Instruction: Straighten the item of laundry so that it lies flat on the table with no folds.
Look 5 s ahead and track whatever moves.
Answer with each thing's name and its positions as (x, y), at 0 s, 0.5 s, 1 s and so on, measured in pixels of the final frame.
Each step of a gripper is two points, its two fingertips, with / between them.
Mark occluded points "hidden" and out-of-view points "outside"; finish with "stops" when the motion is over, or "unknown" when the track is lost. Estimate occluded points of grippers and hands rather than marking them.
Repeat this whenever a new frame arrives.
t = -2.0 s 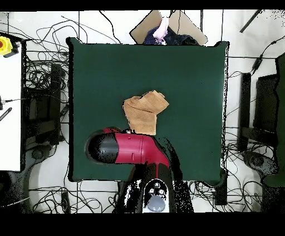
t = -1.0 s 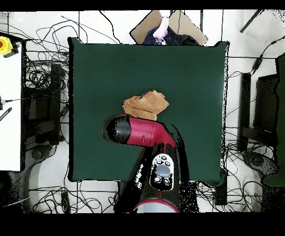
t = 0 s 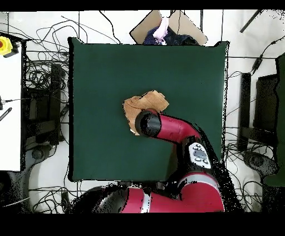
tan towel: (144, 111) (144, 112) (142, 111) (138, 109) stops
gripper: (151, 113)/(158, 114) (149, 114)/(157, 114) (146, 113)/(154, 113) (142, 110)/(150, 110) (141, 112)/(149, 111) (141, 111)/(149, 111) (141, 111)/(149, 111) (144, 111)/(145, 111) (144, 111)/(144, 111) (146, 110)/(146, 110) (150, 106)/(150, 106)

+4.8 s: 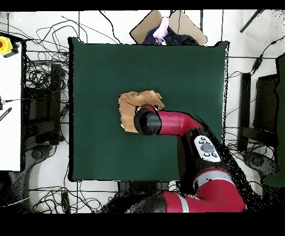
gripper: (148, 107)/(148, 107) (151, 104)/(151, 104) (149, 100)/(157, 100) (152, 95)/(160, 96) (154, 96)/(161, 97) (152, 99)/(159, 98) stops

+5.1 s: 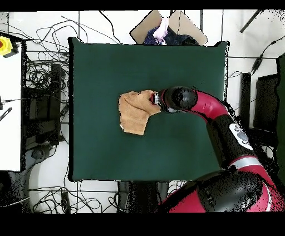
gripper: (151, 99)/(158, 99) (151, 99)/(157, 99) (150, 99)/(157, 99) (152, 99)/(152, 99) (152, 99)/(152, 99) (148, 99)/(155, 98) (148, 99)/(155, 98) (147, 98)/(154, 98) (145, 97)/(152, 96) (144, 95)/(151, 94) (144, 95)/(151, 93)

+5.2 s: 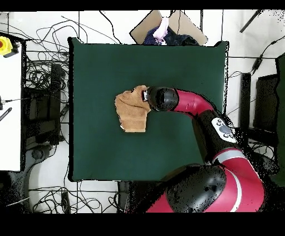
tan towel: (134, 107) (135, 106) (135, 106) (135, 105) (135, 105) (135, 106) (136, 108) (138, 109) (142, 110) (145, 110) (148, 110)
gripper: (144, 94)/(152, 93) (144, 93)/(152, 92) (145, 92)/(151, 91) (147, 90)/(147, 90) (147, 90)/(147, 90) (147, 91)/(147, 91) (148, 95)/(148, 95) (152, 100)/(152, 100) (158, 100)/(158, 100) (165, 100)/(165, 100) (168, 104)/(168, 104)

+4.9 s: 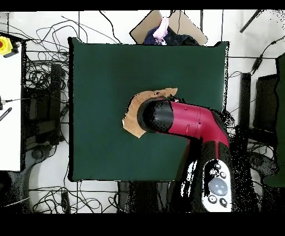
tan towel: (147, 110) (152, 108) (164, 106) (172, 103) (175, 104) (178, 104) (186, 99) (193, 97) (198, 99) (200, 99) (203, 98)
gripper: (168, 103)/(168, 103) (168, 102)/(168, 102) (177, 99)/(177, 99) (184, 100)/(184, 100) (184, 104)/(184, 104) (186, 106)/(186, 106) (193, 101)/(193, 101) (205, 98)/(205, 98) (214, 101)/(214, 101) (216, 99)/(216, 99) (219, 99)/(219, 99)

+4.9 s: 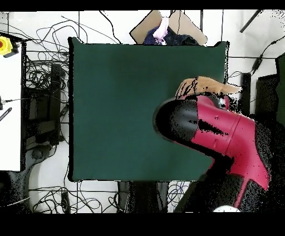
tan towel: (201, 98) (210, 96) (213, 92) (215, 90) (217, 86) (220, 84) (219, 83) (212, 77) (195, 77) (188, 82) (187, 86)
gripper: (218, 99)/(218, 99) (226, 95)/(226, 95) (232, 91)/(232, 91) (231, 88)/(231, 88) (234, 80)/(234, 80) (241, 80)/(241, 80) (239, 80)/(239, 80) (220, 70)/(220, 70) (195, 80)/(195, 80) (185, 90)/(185, 90) (180, 99)/(180, 99)

